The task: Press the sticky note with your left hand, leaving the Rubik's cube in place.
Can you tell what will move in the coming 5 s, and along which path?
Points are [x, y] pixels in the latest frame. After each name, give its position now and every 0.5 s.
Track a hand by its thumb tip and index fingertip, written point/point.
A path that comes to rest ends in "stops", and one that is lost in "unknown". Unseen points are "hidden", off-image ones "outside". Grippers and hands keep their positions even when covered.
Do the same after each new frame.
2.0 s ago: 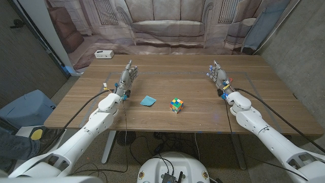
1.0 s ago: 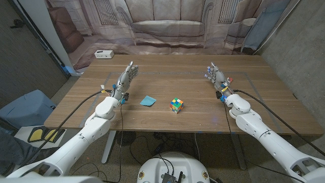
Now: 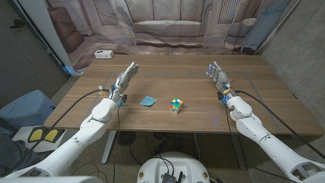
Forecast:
left robot hand: [134, 62]/[138, 65] [139, 65]/[137, 65] [141, 68]/[140, 66] [145, 73]/[143, 68] [149, 77]/[144, 71] [151, 80]/[144, 75] [153, 81]/[146, 79] [156, 83]/[148, 84] [158, 86]/[149, 88] [159, 90]/[149, 90] [161, 93]/[150, 93]

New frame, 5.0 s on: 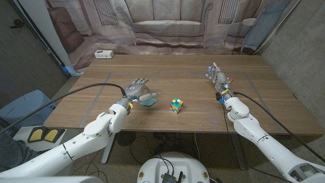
left robot hand: [160, 93]/[150, 93] [162, 95]/[151, 94] [164, 97]/[153, 96] [166, 99]/[154, 97] [167, 100]/[155, 99] [167, 101]/[155, 100] [166, 101]/[155, 100] [166, 102]/[155, 100] [164, 102]/[155, 100] [164, 101]/[153, 99] [163, 100]/[152, 98]

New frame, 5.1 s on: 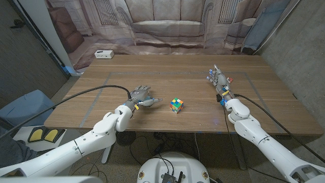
left robot hand: [162, 100]/[151, 98] [161, 99]/[150, 98] [160, 99]/[150, 98] [159, 99]/[149, 98] [158, 99]/[148, 98] [157, 99]/[148, 98] [156, 98]/[147, 97] [155, 97]/[146, 97] [153, 97]/[145, 97] stops

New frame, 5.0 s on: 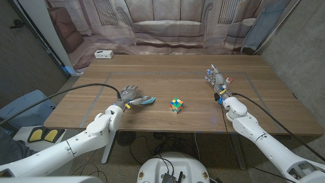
left robot hand: [151, 97]/[144, 97] [150, 97]/[143, 97] [149, 96]/[141, 92] [149, 96]/[140, 87] [148, 93]/[139, 83] [148, 89]/[139, 80] [148, 83]/[139, 76] [147, 79]/[138, 74] [146, 75]/[139, 72] [145, 71]/[140, 69] [143, 68]/[140, 67]

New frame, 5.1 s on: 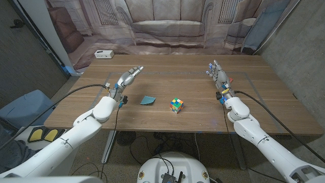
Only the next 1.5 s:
left robot hand: [143, 67]/[140, 67] [141, 64]/[141, 66] [139, 62]/[142, 65] [138, 59]/[143, 64]

